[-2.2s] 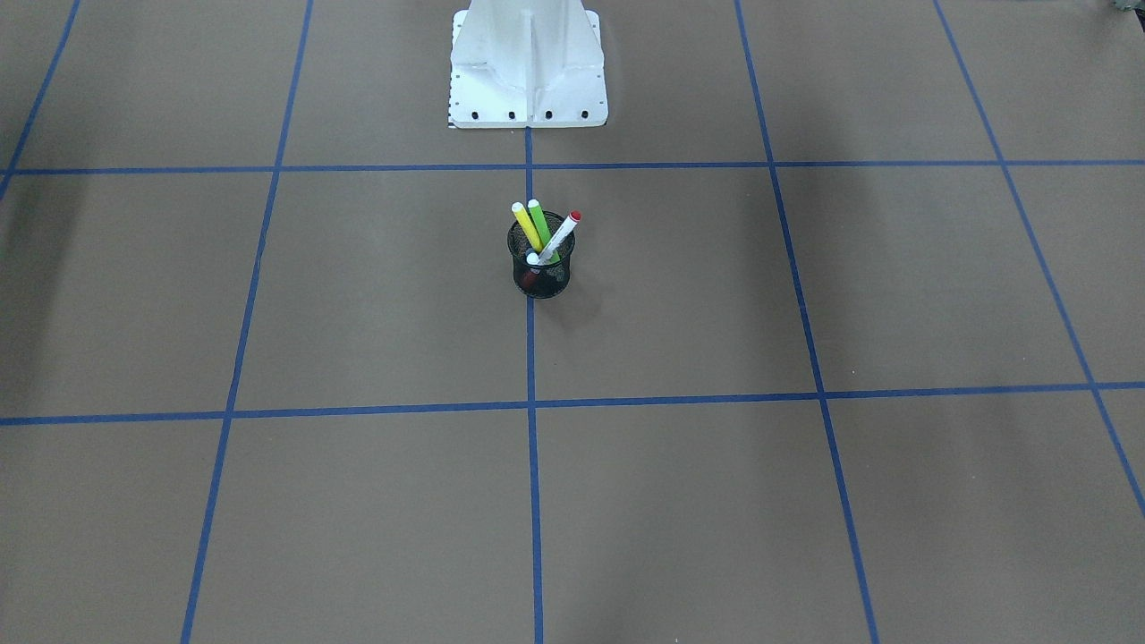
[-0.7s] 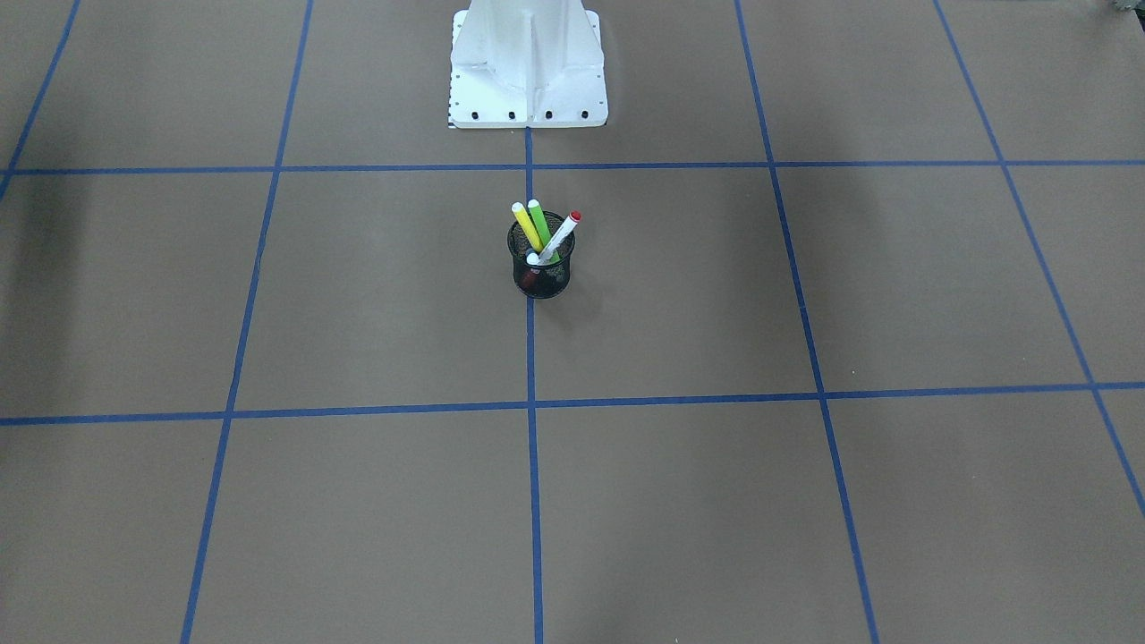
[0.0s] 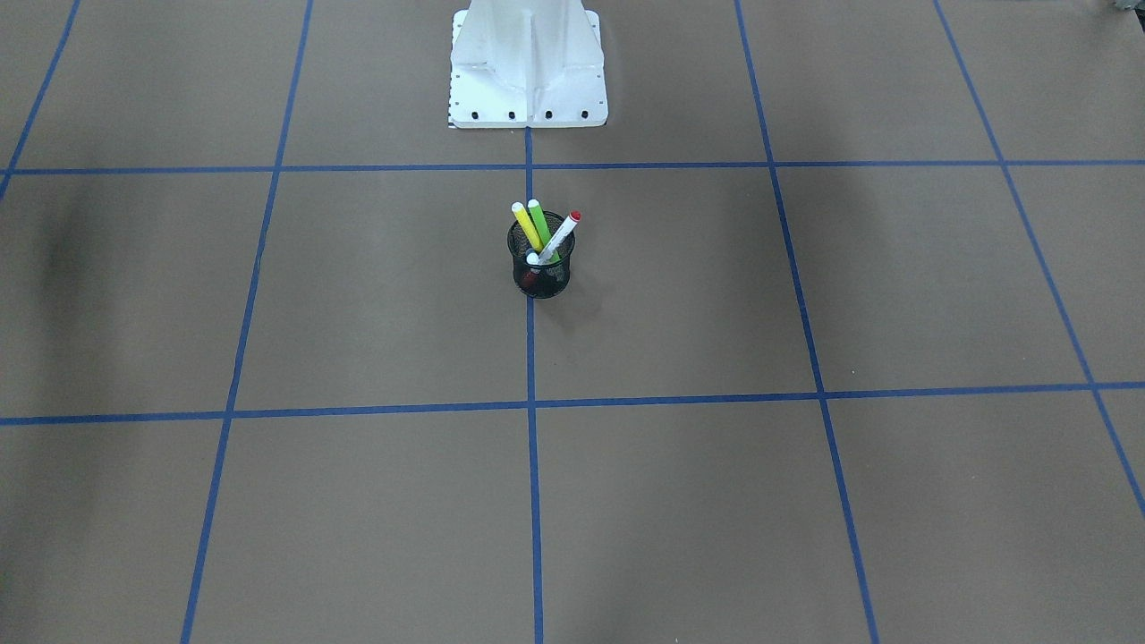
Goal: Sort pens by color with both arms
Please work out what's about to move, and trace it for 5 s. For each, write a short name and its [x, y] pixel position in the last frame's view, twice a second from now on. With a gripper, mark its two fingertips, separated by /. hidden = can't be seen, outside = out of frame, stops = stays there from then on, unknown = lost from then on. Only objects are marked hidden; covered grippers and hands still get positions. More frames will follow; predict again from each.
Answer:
robot's left gripper: outside outside/[1112, 228] [1094, 269]/[1020, 259] [1011, 283]/[939, 273] [977, 284]/[906, 274] stops
robot's right gripper: outside [43, 314]/outside [173, 314]/[91, 326] [326, 290]/[249, 297] [437, 262]/[364, 264] [491, 244]/[419, 240] [541, 243]/[473, 244] [553, 261]/[499, 262] [551, 263]/[512, 265] [549, 266]/[515, 267] [543, 271]/[515, 272]

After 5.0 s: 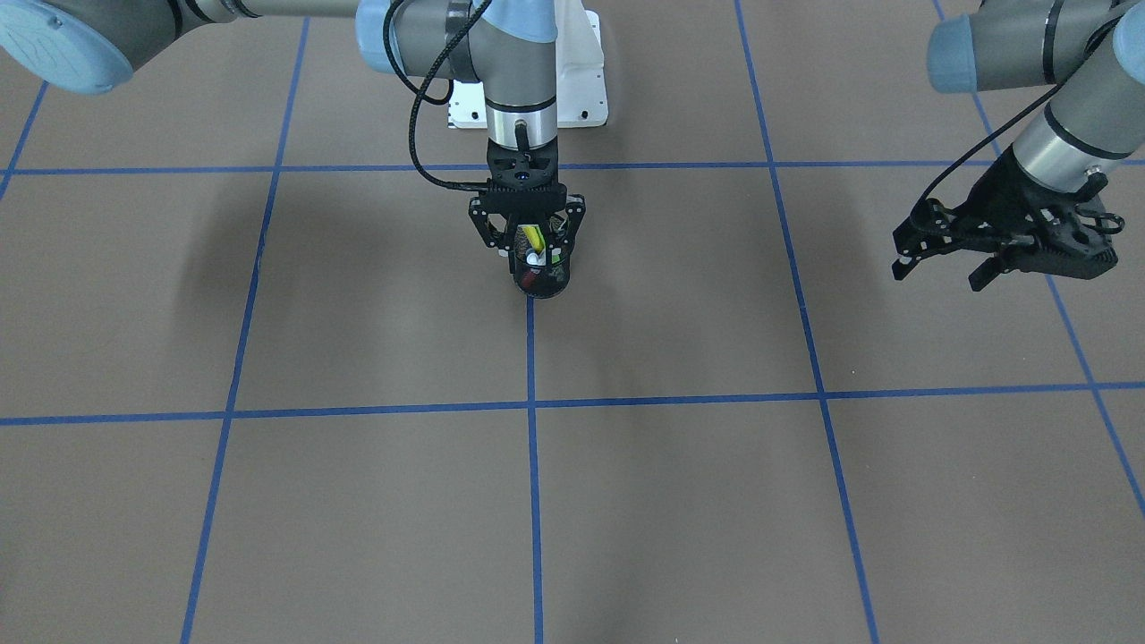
blue pen: [538, 268] [537, 265] [536, 263] [523, 269] [500, 285] [478, 301] [435, 370] [386, 456] [338, 542] [357, 543] [399, 514]
robot's right gripper: [544, 271]/[514, 272] [536, 272]/[523, 272] [537, 266]/[524, 266] [521, 263]/[507, 264] [499, 272]/[485, 273] [476, 302]/[460, 302] [435, 382]/[418, 380] [382, 491]/[365, 486] [327, 557]/[309, 551] [337, 566]/[321, 559] [380, 549]/[327, 527]

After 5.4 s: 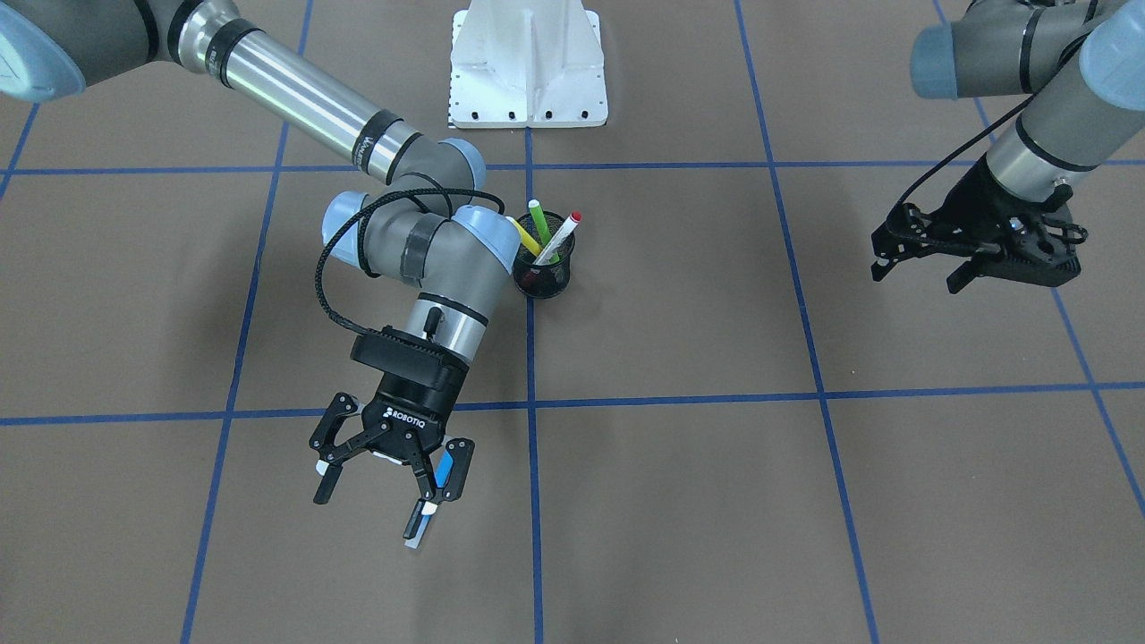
robot's left gripper: [946, 287]/[876, 275] [943, 286]/[873, 274] [904, 289]/[833, 282] [789, 268]/[718, 266] [686, 251]/[616, 254] [629, 234]/[576, 235] [606, 222]/[562, 217] [595, 213]/[557, 203] [585, 220]/[553, 210] [584, 228]/[554, 218] [577, 227]/[560, 221]
robot's right gripper: [402, 539]/[321, 506] [437, 514]/[353, 489] [422, 515]/[337, 494] [351, 479]/[265, 469] [280, 436]/[193, 439] [229, 420]/[137, 431] stops

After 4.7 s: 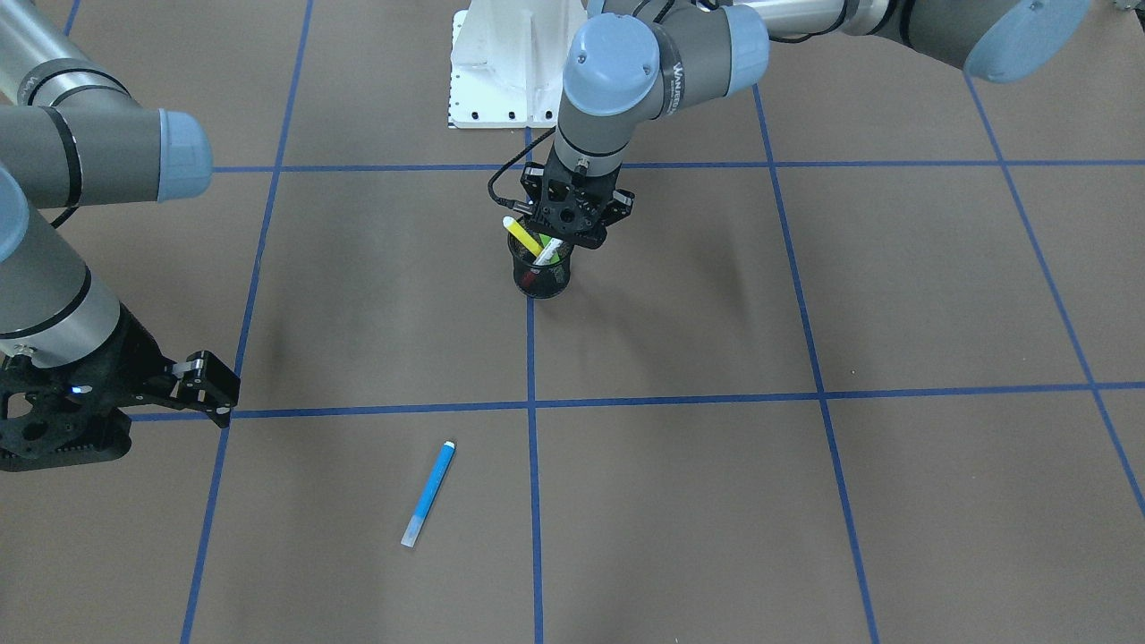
white marker with red cap: [551, 250] [549, 251] [548, 251] [558, 228] [568, 223] [577, 225] [557, 359] [536, 452] [510, 481] [485, 510] [476, 521]
robot's left gripper: [582, 228]/[555, 219] [576, 226]/[561, 221] [569, 219]/[557, 215] [577, 200]/[564, 195] [599, 174]/[585, 169] [601, 214]/[587, 210] [589, 329]/[575, 325] [544, 436]/[530, 432] [505, 475]/[491, 472] [494, 485]/[480, 482] [516, 486]/[459, 473]

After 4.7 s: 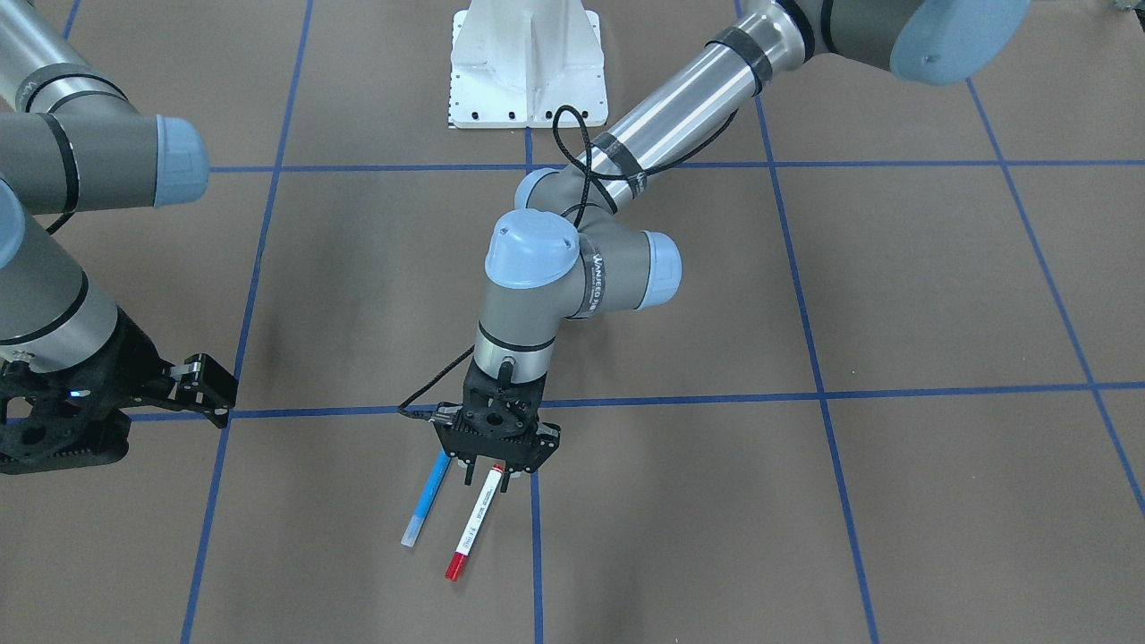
robot's left gripper: [496, 486]/[477, 482] [521, 483]/[451, 467] [503, 461]/[429, 441] [529, 398]/[454, 377] [603, 304]/[529, 284] [677, 250]/[607, 229] [738, 248]/[670, 222] [770, 255]/[702, 226] stops
robot's right gripper: [222, 420]/[131, 430] [223, 420]/[132, 430] [223, 419]/[132, 430] [225, 418]/[133, 429] [235, 408]/[143, 420] [311, 363]/[225, 375] [422, 313]/[344, 324] [483, 262]/[418, 276] [516, 235]/[466, 253] [530, 227]/[493, 245] [539, 224]/[502, 235]

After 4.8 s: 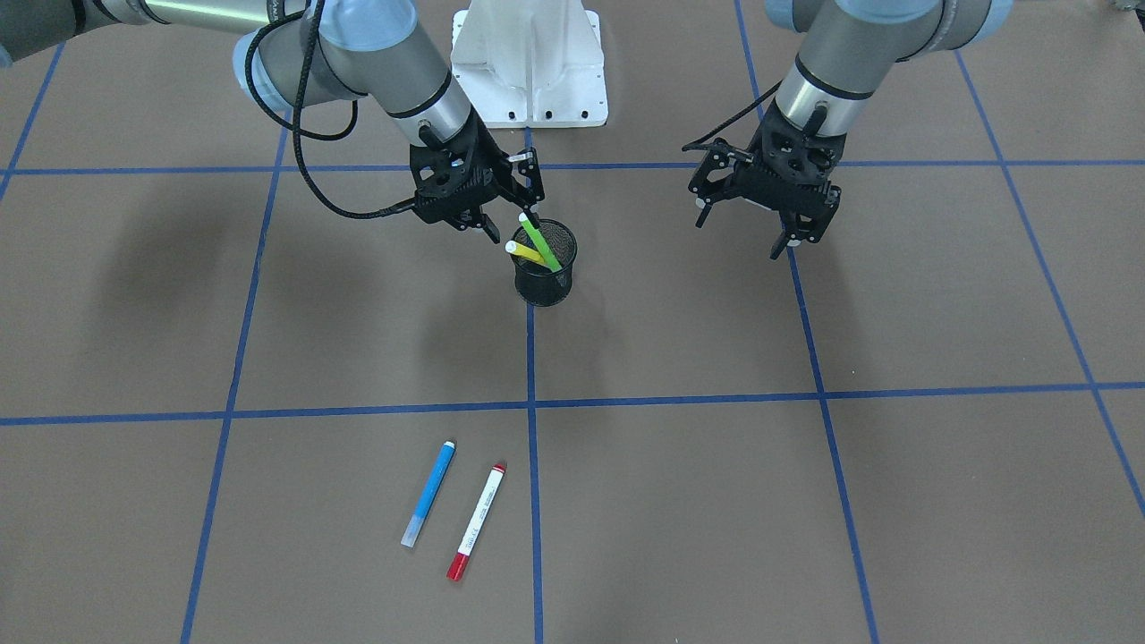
green pen: [544, 249] [544, 247] [544, 246] [544, 244] [547, 239] [554, 227] [560, 238] [562, 325] [559, 411] [544, 496] [538, 525]
robot's left gripper: [770, 255]/[702, 225] [768, 254]/[700, 225] [767, 254]/[699, 224] [766, 254]/[698, 224] [765, 254]/[698, 224] [763, 253]/[695, 223] [762, 251]/[694, 223] [782, 257]/[713, 231] [803, 264]/[732, 240] stops
robot's right gripper: [535, 225]/[498, 239] [542, 224]/[507, 230] [541, 225]/[517, 228] [537, 224]/[526, 225] [539, 218]/[528, 220] [540, 190]/[528, 193] [552, 195]/[538, 197] [551, 273]/[535, 274] [570, 372]/[554, 370] [562, 460]/[546, 457] [534, 514]/[520, 510]

